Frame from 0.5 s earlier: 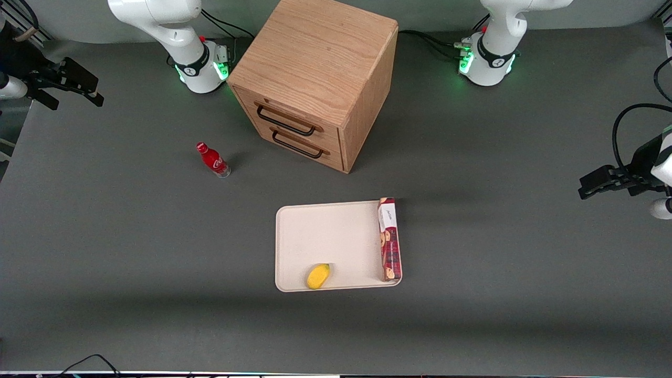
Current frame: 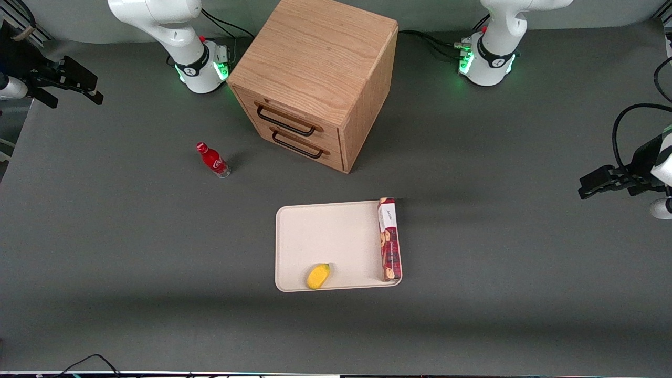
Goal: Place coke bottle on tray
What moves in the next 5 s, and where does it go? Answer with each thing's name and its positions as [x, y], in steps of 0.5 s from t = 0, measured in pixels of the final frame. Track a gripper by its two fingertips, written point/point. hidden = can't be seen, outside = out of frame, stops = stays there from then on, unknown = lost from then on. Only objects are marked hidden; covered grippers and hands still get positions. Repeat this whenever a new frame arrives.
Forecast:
red coke bottle: [214, 161] [214, 161] [214, 161] [214, 161] [214, 160] [210, 157] [187, 149] [227, 178] [266, 207] [287, 222] [287, 222]
left gripper: [102, 98]/[99, 104] [152, 121]/[140, 124] [202, 144]/[182, 145] [221, 150]/[198, 150] [215, 149]/[201, 149] [207, 146]/[197, 147] [179, 134]/[169, 135] [224, 167]/[212, 168] [268, 200]/[255, 201] [272, 198]/[260, 200] [233, 157]/[225, 162]

